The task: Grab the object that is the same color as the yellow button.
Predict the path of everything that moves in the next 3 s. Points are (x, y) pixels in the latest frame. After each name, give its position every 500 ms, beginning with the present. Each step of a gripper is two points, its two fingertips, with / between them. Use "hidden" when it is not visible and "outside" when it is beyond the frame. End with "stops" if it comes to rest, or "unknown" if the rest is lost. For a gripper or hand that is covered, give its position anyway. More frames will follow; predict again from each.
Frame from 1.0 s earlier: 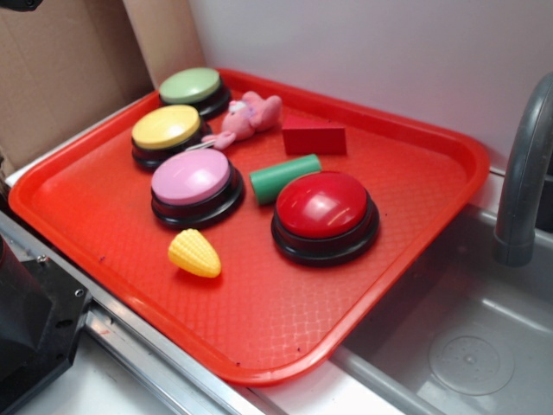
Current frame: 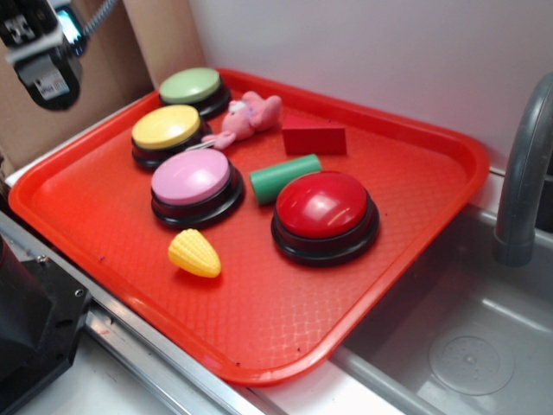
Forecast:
yellow toy corn: (195, 253) (195, 253) (195, 253) (203, 250) (210, 249) (198, 201) (188, 150)
black robot gripper: (63, 100)/(79, 51) (113, 183)/(151, 119) (149, 249)/(204, 193) (178, 269)/(224, 223) (189, 274)/(230, 237) (177, 227)/(206, 188) (167, 180)/(184, 137)

